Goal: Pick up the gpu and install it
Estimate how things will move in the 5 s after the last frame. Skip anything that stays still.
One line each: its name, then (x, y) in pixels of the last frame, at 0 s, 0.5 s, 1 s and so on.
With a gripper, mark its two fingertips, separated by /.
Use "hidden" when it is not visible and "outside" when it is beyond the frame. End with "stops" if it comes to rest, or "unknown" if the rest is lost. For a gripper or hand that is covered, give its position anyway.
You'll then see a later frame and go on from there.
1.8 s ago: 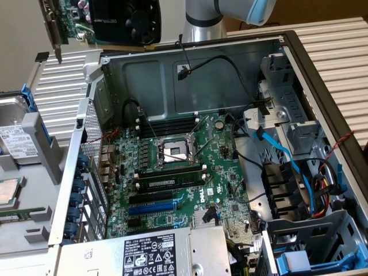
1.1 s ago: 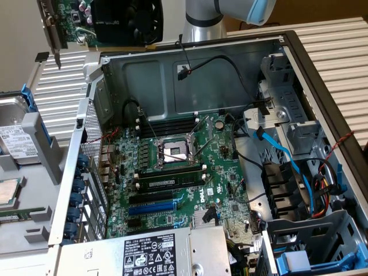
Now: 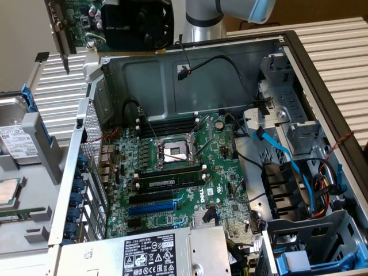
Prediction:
green graphics card with black fan: (113, 24) (120, 33) (126, 42) (132, 51) (137, 67) (143, 81) (147, 88) (150, 95) (153, 98) (160, 98) (162, 101)
black robot gripper: (114, 21)/(116, 17) (121, 31)/(122, 26) (128, 41)/(129, 36) (134, 51)/(135, 46) (140, 68)/(141, 63) (146, 83)/(146, 78) (150, 91)/(151, 85) (154, 98)/(155, 93) (157, 101)/(158, 95) (164, 101)/(164, 95) (166, 103)/(166, 97)

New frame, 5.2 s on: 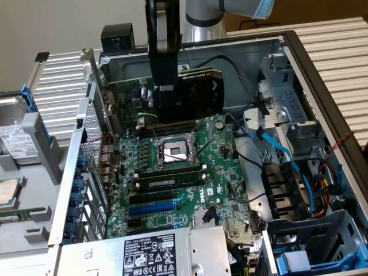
green graphics card with black fan: (163, 102) (162, 105) (162, 108) (162, 110) (158, 111) (154, 113) (155, 120) (155, 126) (154, 132) (154, 137) (153, 142)
black robot gripper: (167, 104)/(167, 98) (166, 107)/(166, 102) (165, 111)/(165, 105) (165, 112)/(164, 107) (162, 114)/(161, 108) (158, 117)/(158, 111) (159, 124)/(158, 119) (159, 131)/(159, 126) (158, 137)/(158, 132) (158, 143)/(158, 138) (157, 149)/(157, 143)

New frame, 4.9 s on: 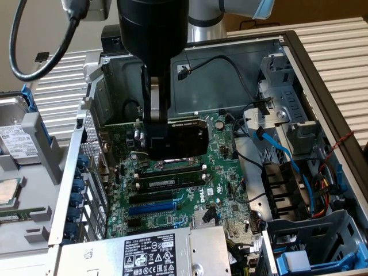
green graphics card with black fan: (154, 142) (151, 143) (149, 147) (149, 150) (149, 151) (149, 152) (149, 152) (150, 152) (150, 153) (149, 154) (148, 155)
black robot gripper: (158, 148)/(158, 143) (155, 150)/(155, 144) (154, 154)/(154, 148) (155, 157)/(155, 151) (155, 157)/(155, 152) (155, 158)/(155, 152) (155, 158)/(155, 152) (156, 157)/(156, 152) (157, 158)/(156, 152) (155, 159)/(155, 153) (154, 160)/(153, 154)

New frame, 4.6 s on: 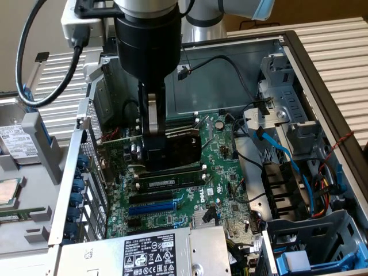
green graphics card with black fan: (149, 155) (148, 155) (146, 156) (145, 157) (144, 158) (144, 161) (144, 165) (144, 170) (142, 175) (142, 179) (142, 182)
black robot gripper: (155, 159)/(155, 154) (153, 160)/(153, 154) (152, 161)/(151, 155) (150, 162)/(149, 156) (148, 162)/(147, 157) (147, 165)/(147, 160) (148, 170)/(147, 164) (147, 175)/(147, 169) (145, 180)/(144, 174) (145, 183)/(144, 178) (145, 187)/(144, 181)

